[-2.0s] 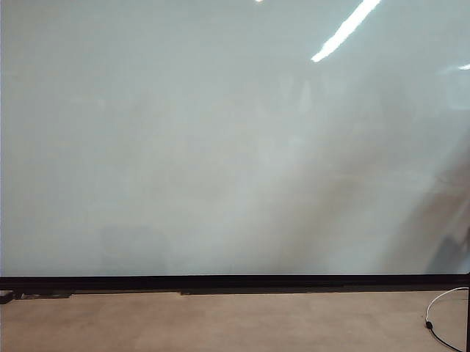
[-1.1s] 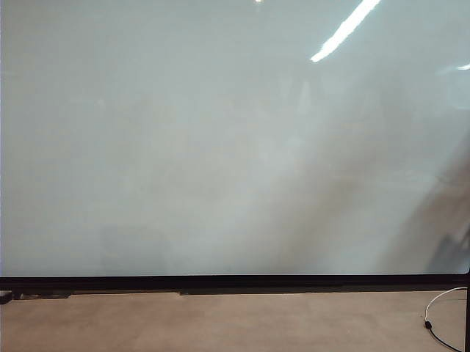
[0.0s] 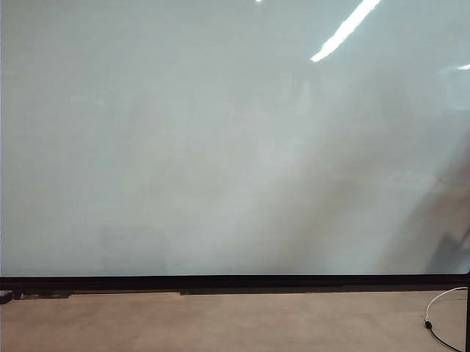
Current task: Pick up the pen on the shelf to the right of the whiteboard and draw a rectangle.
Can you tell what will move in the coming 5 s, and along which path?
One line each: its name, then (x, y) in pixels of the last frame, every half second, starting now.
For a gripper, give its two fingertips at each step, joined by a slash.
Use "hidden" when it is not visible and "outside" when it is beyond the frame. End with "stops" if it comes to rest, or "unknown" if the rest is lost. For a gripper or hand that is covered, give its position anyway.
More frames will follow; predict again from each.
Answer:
white marker pen with black tip: hidden hidden hidden hidden hidden hidden hidden (444, 73) (408, 90) (351, 116) (318, 137)
robot's right gripper: outside outside outside outside outside outside outside outside (414, 78)/(419, 77) (348, 110)/(352, 109) (329, 119)/(332, 117)

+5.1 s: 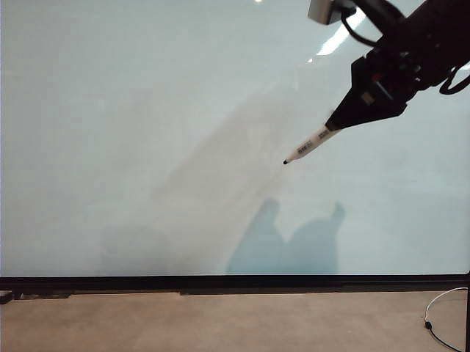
white marker pen with black tip: (317, 139) (298, 151) (285, 155) (288, 158) (294, 160) (292, 160) (288, 161) (287, 155) (287, 142) (287, 127) (290, 116)
robot's right gripper: (329, 123)/(331, 120) (307, 137)/(309, 135) (293, 144)/(295, 142) (292, 147)/(294, 145) (301, 150)/(303, 148) (298, 151)/(301, 149) (296, 152)/(298, 149) (294, 146)/(297, 144) (295, 134)/(297, 132) (296, 117)/(298, 115) (296, 107)/(299, 105)

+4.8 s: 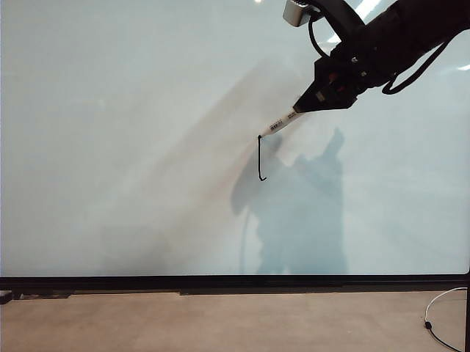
white marker pen with black tip: (288, 118) (293, 114) (291, 117) (287, 123) (287, 126) (289, 127) (294, 127) (301, 126) (317, 127) (325, 126) (332, 125)
robot's right gripper: (296, 107)/(299, 105) (296, 95)/(299, 93) (304, 95)/(309, 94) (292, 116)/(296, 116) (296, 119)/(300, 119) (300, 120)/(304, 119) (304, 120)/(308, 120) (313, 120)/(317, 119) (328, 119)/(332, 118) (340, 117)/(344, 117) (342, 116)/(346, 116)

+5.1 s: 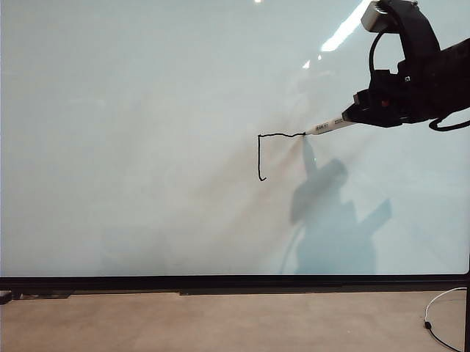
white marker pen with black tip: (335, 125) (328, 120) (304, 135) (296, 165) (288, 173) (289, 175) (292, 175) (304, 174) (313, 174) (328, 174) (333, 173)
robot's right gripper: (346, 116)/(351, 116) (340, 114)/(344, 113) (314, 125)/(318, 125) (305, 157)/(309, 156) (294, 167)/(298, 166) (296, 169)/(300, 168) (298, 169)/(302, 169) (313, 168)/(317, 168) (323, 167)/(327, 166) (338, 167)/(343, 167) (343, 168)/(348, 167)

